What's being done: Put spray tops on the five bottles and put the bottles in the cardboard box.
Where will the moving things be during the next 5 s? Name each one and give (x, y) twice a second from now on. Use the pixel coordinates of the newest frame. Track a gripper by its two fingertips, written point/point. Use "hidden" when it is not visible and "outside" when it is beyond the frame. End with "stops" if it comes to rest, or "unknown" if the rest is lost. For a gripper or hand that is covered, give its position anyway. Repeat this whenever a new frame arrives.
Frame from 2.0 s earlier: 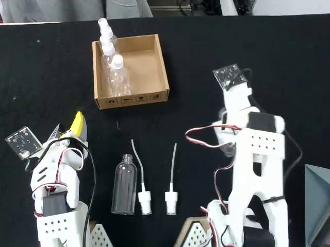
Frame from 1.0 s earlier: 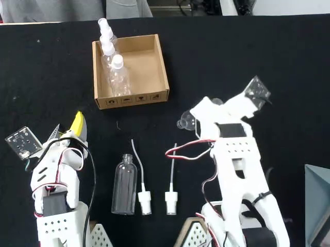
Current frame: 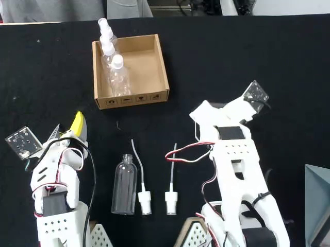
clear plastic bottle: (218, 111) (220, 112) (221, 116) (221, 116) (221, 116) (221, 116) (221, 116) (221, 116) (221, 116) (221, 116) (220, 119)
right gripper: (206, 107)/(217, 123) (207, 113)/(223, 125) (209, 122)/(230, 128) (213, 126)/(232, 120) (219, 128)/(232, 111) (221, 130)/(230, 106) (222, 131)/(228, 105) (220, 131)/(225, 104) (218, 131)/(222, 104) (217, 130)/(220, 105) (217, 130)/(219, 108)

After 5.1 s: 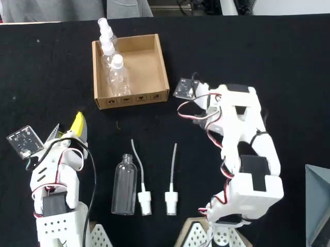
clear plastic bottle: (220, 120) (214, 120) (208, 120) (206, 121) (212, 125) (218, 129) (221, 128) (224, 126) (228, 125) (231, 125) (233, 125)
left gripper: (61, 121)/(80, 110) (62, 122)/(81, 111) (62, 122)/(81, 111) (62, 122)/(81, 112) (63, 122)/(82, 112) (67, 126)/(87, 116) (78, 134)/(99, 126) (89, 141)/(110, 136) (105, 154)/(127, 153) (129, 175)/(150, 177) (150, 192)/(168, 197)
right gripper: (217, 130)/(219, 109) (209, 127)/(217, 112) (200, 125)/(215, 116) (197, 124)/(216, 118) (202, 126)/(222, 122) (208, 129)/(228, 126) (211, 127)/(231, 125) (214, 125)/(235, 124) (217, 124)/(238, 124) (220, 123)/(241, 124) (222, 123)/(243, 124)

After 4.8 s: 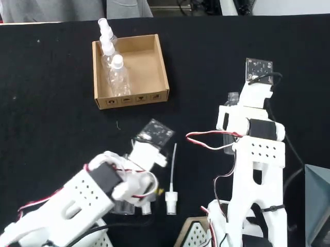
white spray top with tube: (172, 185) (172, 185) (173, 184) (162, 171) (144, 157) (117, 143) (100, 137) (90, 136) (81, 136) stops
clear plastic bottle: (125, 186) (125, 186) (125, 186) (125, 186) (121, 186) (118, 186) stops
white spray top with curved tube: (143, 184) (143, 184) (143, 184) (143, 184) (139, 185) (135, 187) stops
left gripper: (144, 187)/(163, 192) (159, 199)/(176, 203) (167, 198)/(177, 201) (155, 184)/(167, 186) (140, 169)/(152, 168) (118, 153)/(129, 148) (101, 147)/(113, 137) (91, 147)/(104, 132) (80, 147)/(94, 127) (74, 139)/(92, 116) (68, 130)/(88, 119)

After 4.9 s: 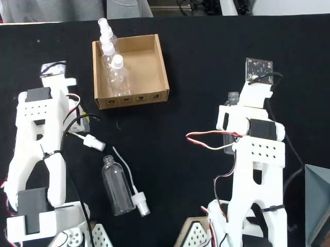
white spray top with tube: (81, 136) (81, 136) (81, 136) (80, 139) (79, 147) (79, 151) (81, 147) (82, 143) (84, 141) (86, 140) (88, 133)
left gripper: (68, 130)/(88, 115) (70, 129)/(89, 134) (84, 133)/(95, 147) (89, 137)/(97, 150) (95, 139)/(100, 153) (97, 138)/(103, 151) (97, 133)/(104, 144) (97, 128)/(105, 137) (99, 122)/(107, 129) (101, 113)/(112, 119) (97, 103)/(110, 106)

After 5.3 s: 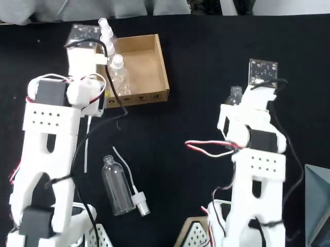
clear plastic bottle: (235, 119) (230, 115) (223, 115) (212, 116) (202, 116) (197, 116) (195, 117) (192, 119) (187, 122) (181, 126) (178, 128)
white spray top with tube: (89, 125) (92, 116) (97, 114) (97, 112) (98, 110) (100, 109) (102, 109) (104, 110) stops
left gripper: (90, 97)/(105, 97) (87, 88)/(101, 84) (88, 89)/(100, 83) (83, 90)/(96, 83) (80, 92)/(93, 85) (78, 93)/(91, 86) (78, 95)/(88, 86) (78, 96)/(86, 87) stops
right gripper: (223, 114)/(246, 116) (218, 109)/(242, 109) (209, 106)/(235, 106) (197, 109)/(223, 107) (186, 111)/(213, 106) (182, 111)/(209, 105) (178, 114)/(205, 106) (175, 116)/(201, 107) (169, 121)/(194, 109) (163, 127)/(186, 112) (159, 130)/(180, 114)

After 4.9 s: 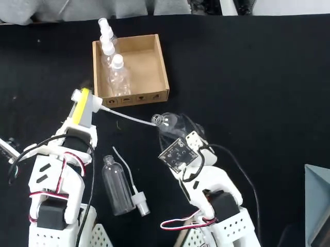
clear plastic bottle: (178, 128) (175, 128) (175, 128) (174, 129) (174, 129) (173, 129) (173, 130) (172, 130) (171, 129) (169, 128) (168, 127)
white spray top with tube: (107, 109) (106, 109) (115, 113) (125, 117) (135, 120) (143, 123) (149, 125) (155, 127) (155, 124) (156, 122) (156, 119)
left gripper: (79, 95)/(86, 87) (78, 95)/(84, 87) (87, 99)/(94, 90) (99, 102)/(107, 95) (111, 106)/(120, 99) (121, 110)/(132, 104) (128, 115)/(144, 109) (136, 119)/(155, 114) (127, 114)/(146, 109) (118, 109)/(137, 103) (110, 104)/(128, 97)
right gripper: (160, 130)/(181, 114) (156, 131)/(177, 115) (156, 131)/(177, 115) (156, 131)/(177, 115) (156, 132)/(176, 115) (156, 132)/(176, 116) (155, 133)/(175, 116) (155, 133)/(175, 117) (154, 132)/(175, 115) (153, 130)/(174, 114) (152, 128)/(174, 112)

